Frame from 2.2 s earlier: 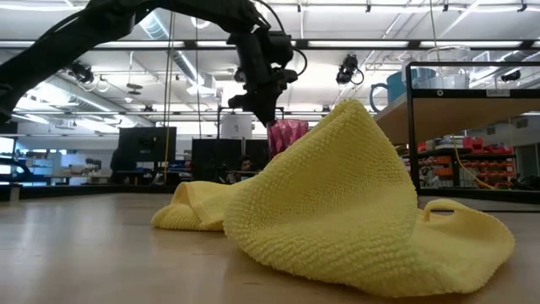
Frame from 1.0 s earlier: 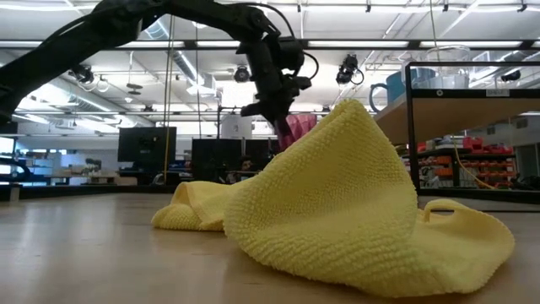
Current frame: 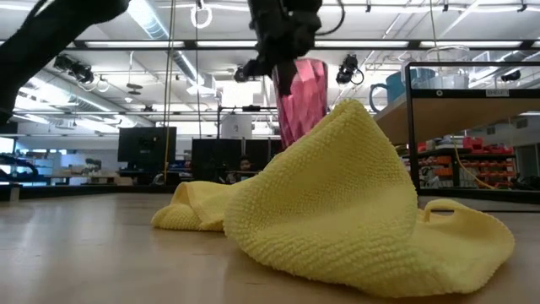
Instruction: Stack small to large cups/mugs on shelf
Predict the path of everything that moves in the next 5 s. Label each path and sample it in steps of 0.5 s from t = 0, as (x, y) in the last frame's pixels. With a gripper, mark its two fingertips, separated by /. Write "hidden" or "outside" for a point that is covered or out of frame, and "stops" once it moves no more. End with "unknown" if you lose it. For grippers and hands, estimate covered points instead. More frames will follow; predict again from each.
pink faceted plastic cup: (304, 111) (360, 59) (385, 45) (396, 42) (386, 48) (381, 51) (389, 54) (423, 50) (426, 69) (390, 102) (368, 120)
robot's left gripper: (290, 96)/(290, 96) (315, 42)/(315, 42) (344, 10)/(345, 9) (343, 16)/(344, 15) (339, 23)/(339, 22) (338, 28)/(338, 27) (338, 28)/(339, 28) (366, 23)/(367, 23) (372, 41)/(373, 40) (345, 76)/(345, 75) (338, 83)/(339, 82)

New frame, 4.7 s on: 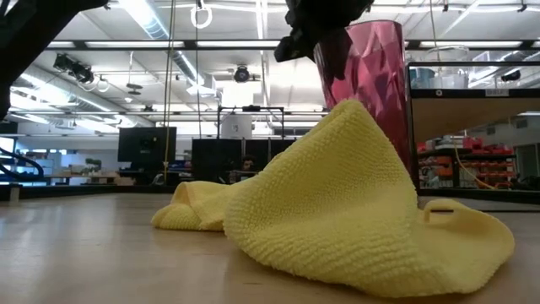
pink faceted plastic cup: (373, 113) (365, 125) (362, 133) stops
robot's left gripper: (342, 80)/(343, 80) (336, 92)/(337, 91) (340, 94)/(344, 91) (343, 92)/(348, 88) (323, 68)/(329, 63) (264, 64)/(268, 61) (251, 72)/(252, 72) (230, 102)/(232, 102) (226, 134)/(229, 134) (232, 134)/(234, 133) (235, 134)/(237, 133)
robot's right gripper: outside outside outside outside outside/(423, 1) (391, 25)/(389, 32) (371, 29)/(369, 36) (360, 52)/(358, 60) (357, 81)/(354, 86) (358, 92)/(355, 95) (358, 93)/(355, 97)

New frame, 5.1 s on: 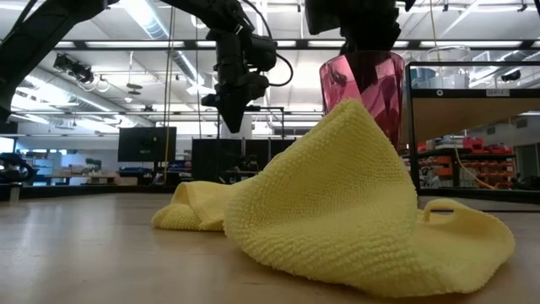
pink faceted plastic cup: (362, 136) (363, 137) (351, 112) (336, 81) (321, 50) (340, 66) (361, 78) (383, 76) (386, 79) (389, 82) (390, 85)
robot's left gripper: (235, 134)/(237, 133) (237, 134)/(240, 133) (240, 133)/(241, 133) (242, 133)/(243, 133) (242, 133)/(243, 133) (242, 133)/(244, 133) (247, 133)/(247, 133) (253, 132)/(254, 132) (256, 131)/(256, 131) stops
robot's right gripper: (361, 96)/(358, 100) (360, 101)/(358, 103) (358, 99)/(358, 99) (348, 37)/(348, 37) (333, 31)/(333, 31) (356, 53)/(356, 53) (381, 62)/(381, 62) (402, 58)/(402, 59) (401, 58)/(401, 58) (414, 60)/(414, 60) (412, 69)/(412, 69)

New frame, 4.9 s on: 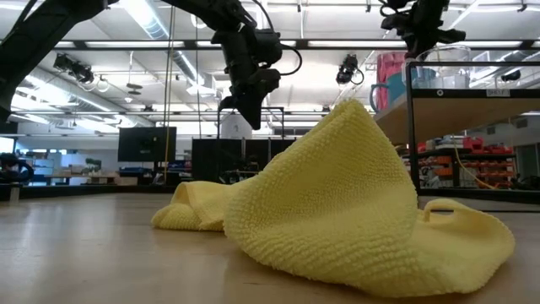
robot's left gripper: (258, 130)/(259, 130) (259, 130)/(259, 130) (259, 130)/(260, 130) (259, 130)/(260, 130) (259, 130)/(260, 130) (259, 130)/(260, 130) (259, 130)/(260, 130) (260, 130)/(261, 129) (266, 128)/(267, 128) (272, 122)/(274, 121) outside
robot's right gripper: (412, 67)/(413, 67) (411, 70)/(411, 70) (406, 73)/(409, 74) (401, 73)/(406, 74) (397, 72)/(405, 74) (395, 70)/(403, 72) (397, 67)/(405, 69) (404, 37)/(412, 42) outside outside outside

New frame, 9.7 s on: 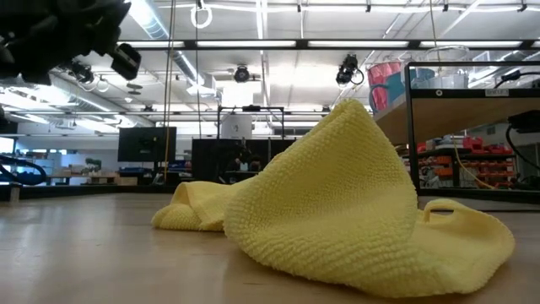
robot's left gripper: (134, 6)/(130, 1) (129, 31)/(126, 27) (128, 22)/(125, 19) (113, 8)/(109, 4) (118, 30)/(115, 27) (120, 34)/(117, 32) stops

